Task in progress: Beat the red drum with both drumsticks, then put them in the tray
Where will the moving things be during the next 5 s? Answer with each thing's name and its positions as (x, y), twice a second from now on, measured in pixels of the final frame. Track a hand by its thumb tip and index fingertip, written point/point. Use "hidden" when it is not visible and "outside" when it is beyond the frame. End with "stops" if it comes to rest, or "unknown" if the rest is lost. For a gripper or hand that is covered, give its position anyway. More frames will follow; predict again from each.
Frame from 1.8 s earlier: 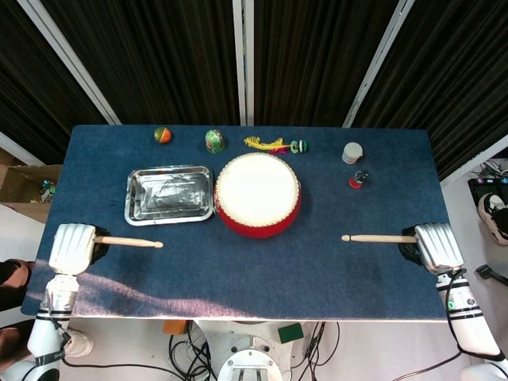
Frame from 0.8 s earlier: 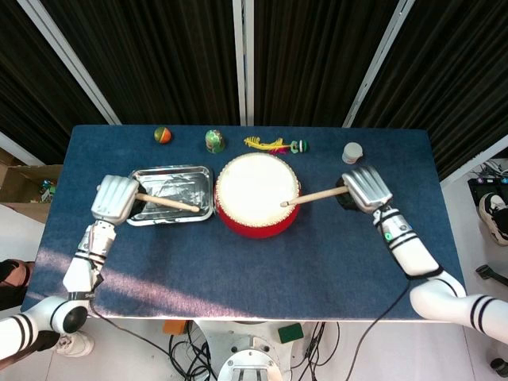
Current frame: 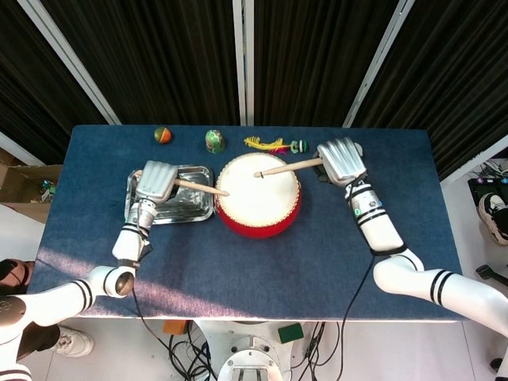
wooden drumstick: (182, 183) (186, 180) (191, 178) (196, 179) (194, 177) (189, 175) (154, 178) (129, 189) (141, 191) (149, 193) (149, 186)
wooden drumstick: (306, 164) (313, 167) (317, 170) (311, 170) (314, 170) (314, 173) (339, 181) (361, 187) (357, 187) (350, 187) (321, 194)
left robot hand: (175, 189)/(175, 177) (178, 185)/(178, 173) (182, 182)/(182, 170) (186, 183)/(186, 171) (185, 181)/(185, 169) (179, 179)/(179, 167) (144, 184)/(144, 172) (124, 195)/(121, 184) (134, 202)/(131, 183) (138, 210)/(135, 168) (151, 205)/(151, 164)
right robot hand: (319, 169)/(318, 156) (325, 172)/(324, 159) (328, 173)/(327, 161) (325, 174)/(324, 161) (328, 174)/(327, 162) (328, 177)/(327, 164) (352, 185)/(354, 170) (375, 190)/(377, 173) (370, 192)/(372, 178) (361, 193)/(365, 179) (327, 200)/(331, 188)

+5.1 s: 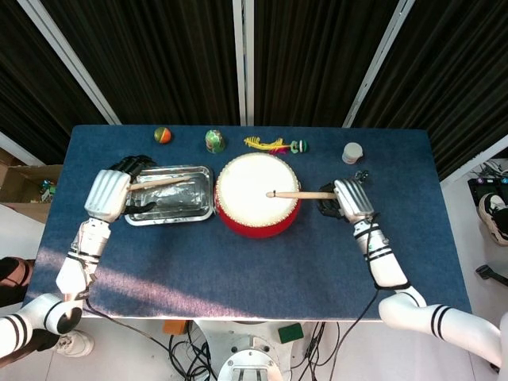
wooden drumstick: (314, 195) (287, 195) (270, 196) (264, 196) (262, 197) (262, 198) (259, 194) (232, 190) (194, 181) (128, 167) (133, 186)
left robot hand: (155, 204)/(155, 164) (207, 214)/(218, 177) (240, 213)/(252, 186) (249, 206)/(256, 191) (249, 202)/(253, 194) (251, 202)/(252, 195) (247, 202)/(248, 194) (236, 197)/(226, 198) (189, 172)/(178, 177) (107, 156)/(100, 163) (116, 175)/(108, 181)
right robot hand: (319, 202)/(323, 190) (294, 202)/(297, 189) (278, 203)/(281, 190) (273, 203)/(275, 191) (271, 204)/(275, 192) (271, 204)/(278, 191) (272, 211)/(273, 175) (282, 206)/(291, 148) (312, 201)/(325, 141) (350, 209)/(373, 148) (360, 214)/(385, 155)

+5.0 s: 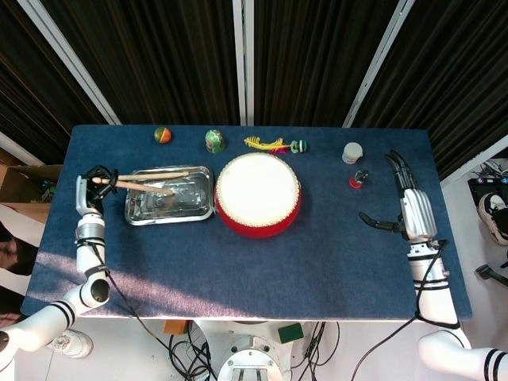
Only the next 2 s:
wooden drumstick: (133, 186) (141, 189) (154, 187) (158, 178) (158, 176)
left robot hand: (116, 175)/(108, 181) (121, 181)/(113, 182) (133, 196)/(118, 169) (117, 198)/(104, 164) (73, 245)/(63, 209)
right robot hand: (360, 214)/(385, 155) (365, 215)/(392, 156) (370, 216)/(398, 158) (385, 227)/(404, 171) (419, 260)/(434, 206)

